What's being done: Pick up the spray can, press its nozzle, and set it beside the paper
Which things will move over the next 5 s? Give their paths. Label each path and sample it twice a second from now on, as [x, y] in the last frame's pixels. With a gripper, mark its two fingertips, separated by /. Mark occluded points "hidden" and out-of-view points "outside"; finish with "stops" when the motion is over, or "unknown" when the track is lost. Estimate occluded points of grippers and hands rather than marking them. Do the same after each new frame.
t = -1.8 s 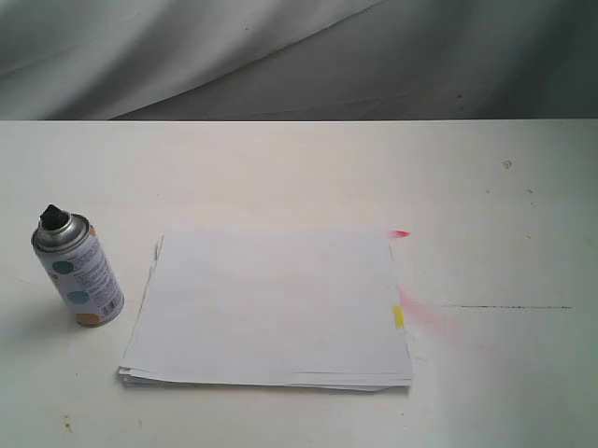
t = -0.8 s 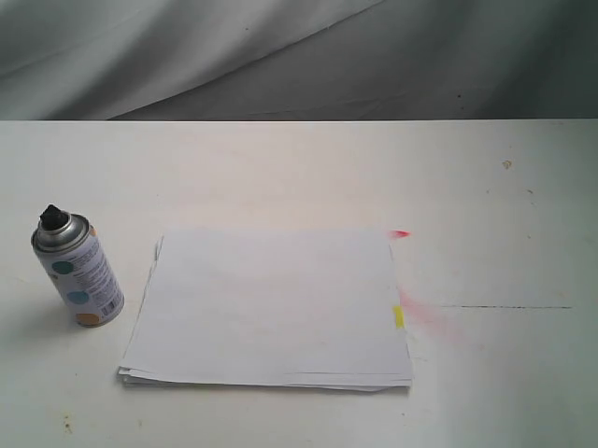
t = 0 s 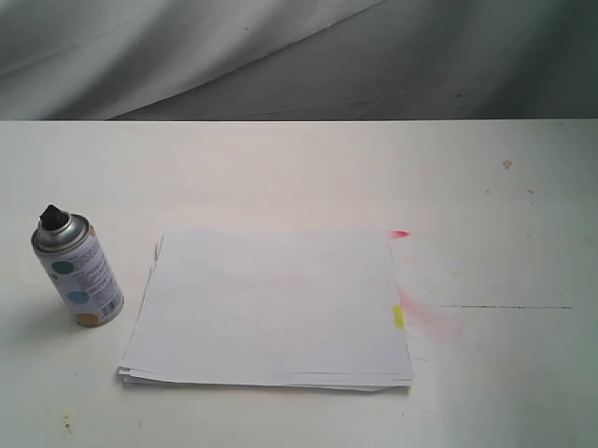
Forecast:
left gripper: outside outside [37, 335]/[50, 351] [35, 329]/[63, 362] [18, 329]/[58, 328] [5, 310]/[75, 304] [10, 299]/[79, 298] [19, 290]/[86, 292] [38, 286]/[104, 289] [42, 274]/[108, 277] [46, 261]/[112, 266]

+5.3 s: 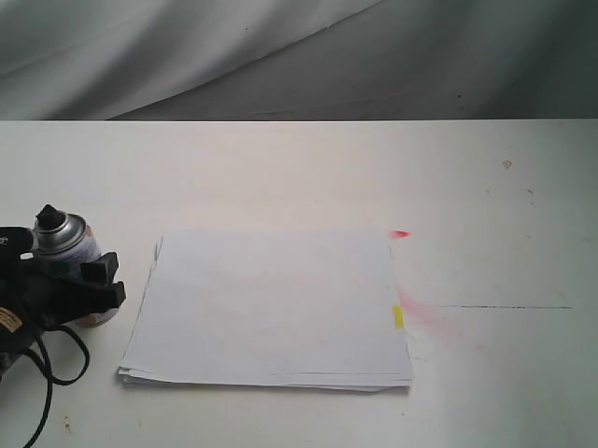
spray can with black nozzle: [77, 270] [75, 264] [76, 233] [38, 162] [28, 125] [59, 158] [144, 180] [177, 193] [189, 199] stops
left gripper: [49, 254]/[114, 259] [50, 255]/[115, 261] [53, 231]/[121, 238] [17, 173]/[94, 181] [4, 138]/[76, 155] [24, 156]/[94, 189] [90, 124]/[148, 201] [129, 132]/[171, 221] [148, 143]/[179, 233] stops

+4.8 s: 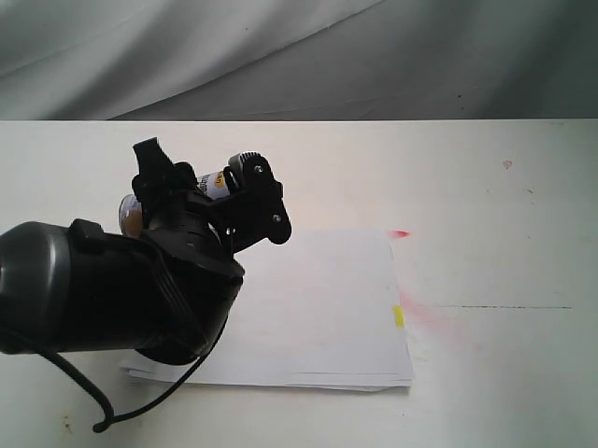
spray can with black nozzle: [189, 199] [189, 199] [189, 199] [189, 199] [189, 199] [187, 202] [186, 203] [181, 209] [168, 212] stops
left gripper: [147, 144]/[178, 233] [147, 144]/[178, 233] [147, 144]/[178, 233] [147, 144]/[178, 233] [147, 144]/[178, 233] [143, 147]/[176, 237] [142, 148]/[175, 238] [139, 154]/[169, 243] [125, 155]/[157, 245] stops
right gripper: outside [534, 28]/[531, 49] [389, 69]/[390, 87] [312, 158]/[313, 174] [294, 176]/[295, 192] [289, 171]/[291, 187] [290, 174]/[292, 189] [267, 192]/[269, 207] [249, 200]/[251, 217] stops

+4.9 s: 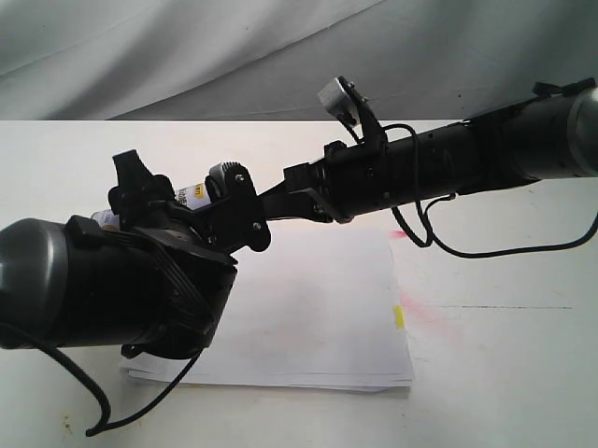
spray can with black nozzle: [168, 212] [164, 213] [176, 212] [184, 210] [178, 205] [115, 114] [59, 45] [76, 42] [76, 101] [80, 162] [79, 209]
left gripper: [125, 155]/[157, 245] [121, 156]/[153, 246] [136, 156]/[165, 245] [145, 154]/[174, 243] [126, 147]/[165, 239] [82, 102]/[144, 125] [28, 38]/[98, 44] [44, 41]/[116, 45] [50, 107]/[120, 109] [56, 168]/[122, 169] [54, 211]/[116, 213]
right gripper: [249, 200]/[251, 217] [244, 201]/[246, 218] [253, 191]/[255, 208] [302, 186]/[304, 202] [326, 189]/[329, 203] [323, 189]/[327, 205] [322, 189]/[326, 205] [322, 189]/[326, 205] [322, 189]/[326, 205] [320, 192]/[324, 208] [316, 188]/[320, 205]

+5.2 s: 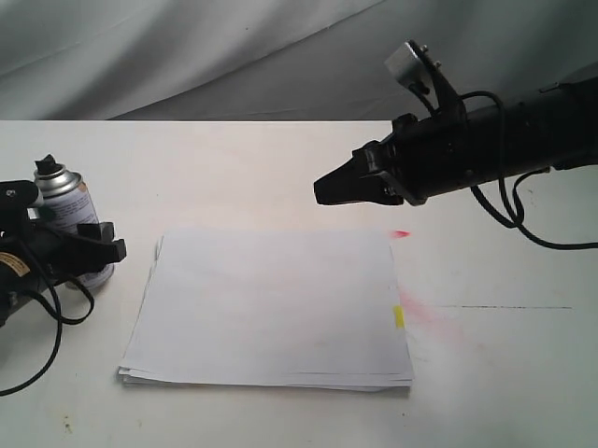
spray can with black nozzle: [76, 225] [78, 234] [80, 240] [81, 245] stops
left gripper: [50, 227]/[110, 229] [53, 235]/[115, 238] [38, 210]/[101, 210] [11, 162]/[75, 158] outside outside outside outside outside outside outside
right gripper: [315, 185]/[318, 202] [314, 183]/[317, 200] [313, 160]/[316, 177] [312, 122]/[315, 140] outside outside outside outside [593, 321]/[596, 329] [590, 329]/[594, 340] outside

